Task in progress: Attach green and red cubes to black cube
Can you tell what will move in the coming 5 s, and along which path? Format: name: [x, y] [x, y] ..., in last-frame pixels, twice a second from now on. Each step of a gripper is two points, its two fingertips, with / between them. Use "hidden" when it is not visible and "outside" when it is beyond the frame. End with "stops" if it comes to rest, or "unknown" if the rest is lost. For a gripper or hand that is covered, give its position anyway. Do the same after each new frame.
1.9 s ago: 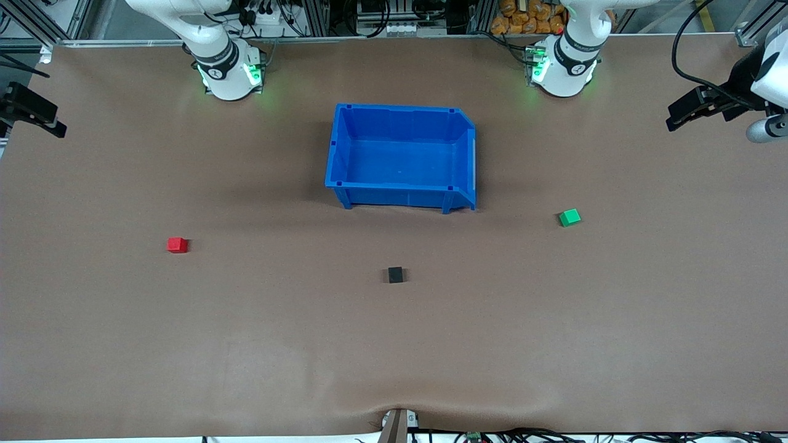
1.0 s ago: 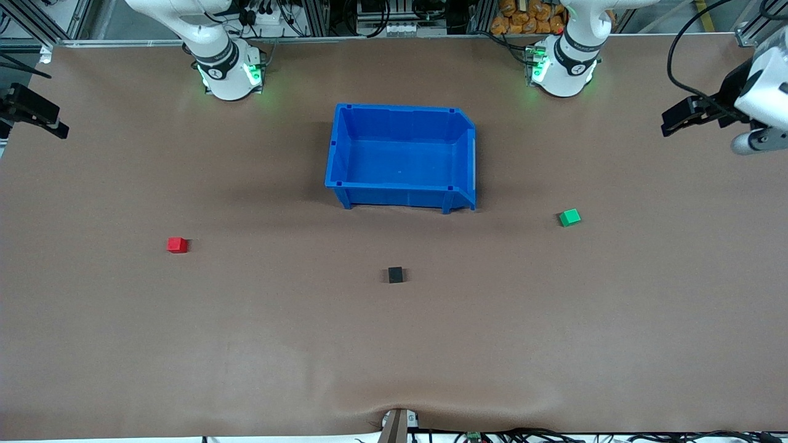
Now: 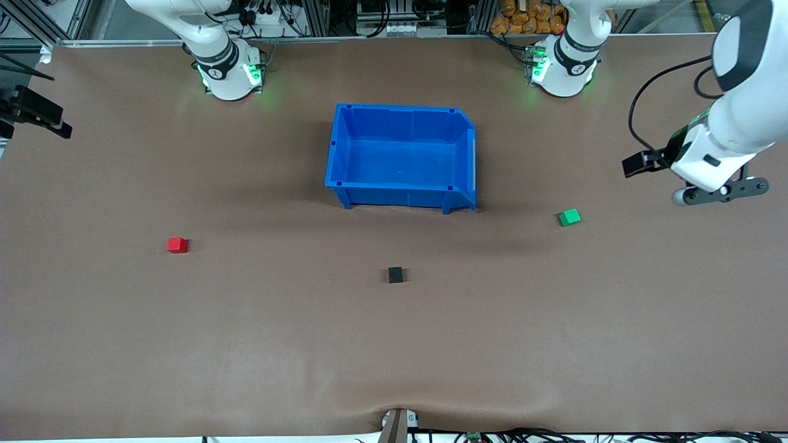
red cube: [177, 245] [177, 245] [177, 245] [177, 245] [177, 245] [177, 245] [177, 245] [181, 245] [228, 247] [286, 269] [330, 279]
green cube: [569, 218] [569, 218] [569, 218] [569, 218] [569, 218] [569, 218] [569, 218] [569, 218] [567, 219] [556, 236] [532, 254]
left gripper: [69, 137]/[71, 128] [104, 187]/[104, 180] [116, 209]/[116, 202] [150, 243]/[151, 234] [175, 257]/[178, 244] [181, 256]/[183, 242] [182, 258]/[184, 243] [186, 258]/[184, 242] [226, 261]/[227, 241] [280, 281]/[282, 260] [326, 290]/[329, 269]
right gripper: [627, 175]/[623, 162] [602, 192]/[600, 182] [596, 198]/[593, 188] [585, 211]/[583, 201] [572, 224]/[573, 210] [565, 229]/[569, 213] [563, 230]/[568, 213] [564, 230]/[568, 213] [565, 233]/[568, 214] [560, 252]/[559, 230] [537, 268]/[537, 246]

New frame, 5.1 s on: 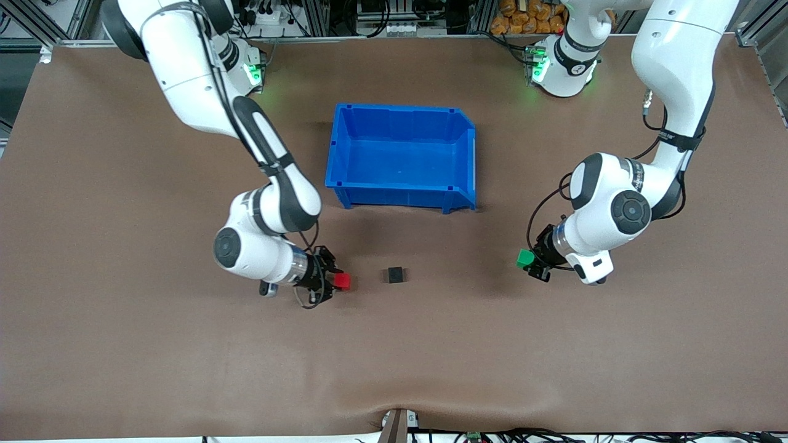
red cube: [341, 281] [371, 271] [379, 272] [388, 273] stops
green cube: [526, 258] [520, 266] [514, 272] [508, 277] [488, 279] [467, 280] [457, 282] [446, 279] [439, 280] [433, 280] [427, 280]
left gripper: [337, 292]/[340, 271] [364, 283]/[371, 262] [370, 289]/[375, 261] [375, 296]/[380, 260] [302, 290]/[298, 249] [212, 274]/[203, 234] [112, 212]/[119, 202] [79, 157]/[81, 149] [60, 148]/[63, 139] [41, 138]/[45, 130] [30, 131]/[35, 122]
right gripper: [531, 272]/[531, 250] [524, 279]/[526, 257] [519, 285]/[520, 262] [513, 290]/[514, 268] [493, 291]/[494, 269] [474, 292]/[474, 270] [464, 295]/[463, 273] [451, 292]/[451, 270] [444, 292]/[444, 270] [438, 293]/[438, 270] [432, 292]/[432, 270]

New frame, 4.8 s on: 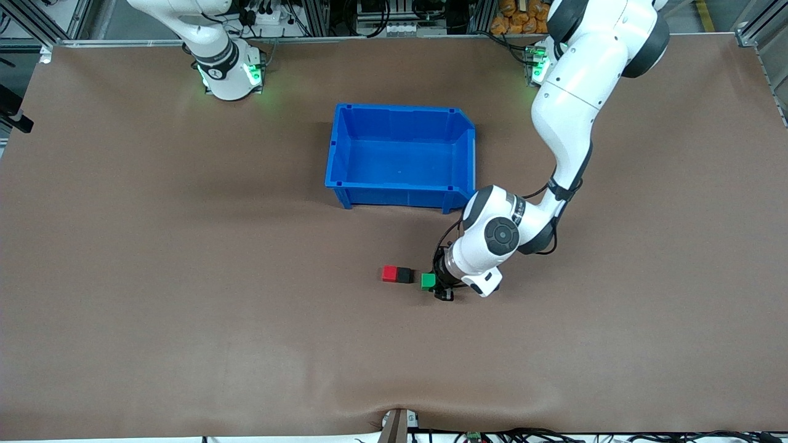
green cube: [428, 281] [423, 278] [418, 276] [416, 274] stops
right gripper: [433, 293]/[433, 271] [428, 291]/[428, 268] [423, 288]/[424, 266] [421, 286]/[422, 264] [419, 284]/[421, 263] [422, 289]/[422, 262] [454, 288]/[458, 250] [509, 271]/[525, 229] [566, 247]/[592, 207] [622, 216]/[634, 196] [657, 184]/[660, 170]

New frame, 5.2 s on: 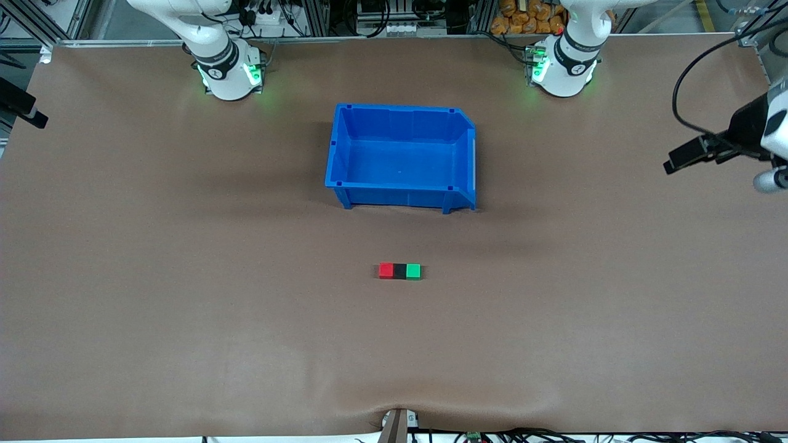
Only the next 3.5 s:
right gripper: [666, 172]/[670, 154] [657, 148]/[660, 127] [663, 149]/[665, 126] [666, 146]/[666, 124] [666, 142]/[664, 121] [670, 139]/[669, 117] stops

